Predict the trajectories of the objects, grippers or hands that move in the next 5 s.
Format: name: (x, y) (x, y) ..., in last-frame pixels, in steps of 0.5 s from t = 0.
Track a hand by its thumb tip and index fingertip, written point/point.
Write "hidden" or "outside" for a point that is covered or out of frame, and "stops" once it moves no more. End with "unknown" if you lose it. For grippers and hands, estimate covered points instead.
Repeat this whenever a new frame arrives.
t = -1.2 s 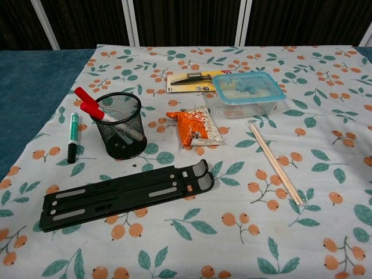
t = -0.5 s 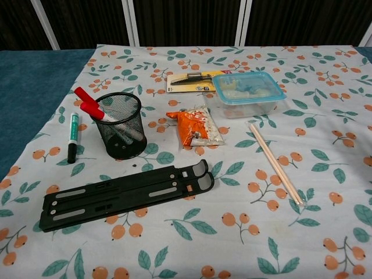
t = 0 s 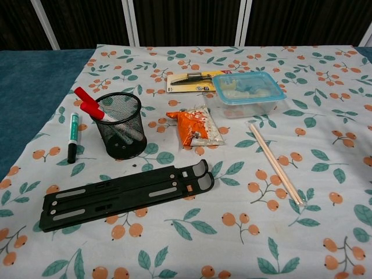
green and white marker with black cap: (73, 138) (73, 138) (73, 138) (73, 138) (73, 138) (73, 138) (72, 138) (69, 136) (60, 117) (20, 58) (70, 18)
left robot hand: outside outside outside (22, 115)/(50, 88) (46, 128)/(69, 110) (57, 136)/(76, 122) (64, 141)/(78, 131) (66, 141)/(72, 134) (61, 124)/(62, 115) (25, 66)/(21, 53) (75, 26)/(69, 14)

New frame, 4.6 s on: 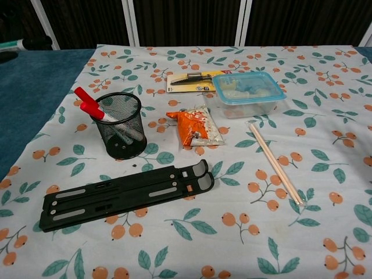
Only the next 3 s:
green and white marker with black cap: (12, 46) (84, 12) (119, 48) (131, 74) (128, 109) (126, 116) (126, 116)
left robot hand: (17, 55)/(13, 40) (90, 19)/(83, 8) (123, 54)/(117, 45) (135, 80)/(129, 71) (120, 102)/(128, 96) (119, 91)/(130, 59) (26, 77)/(34, 41)

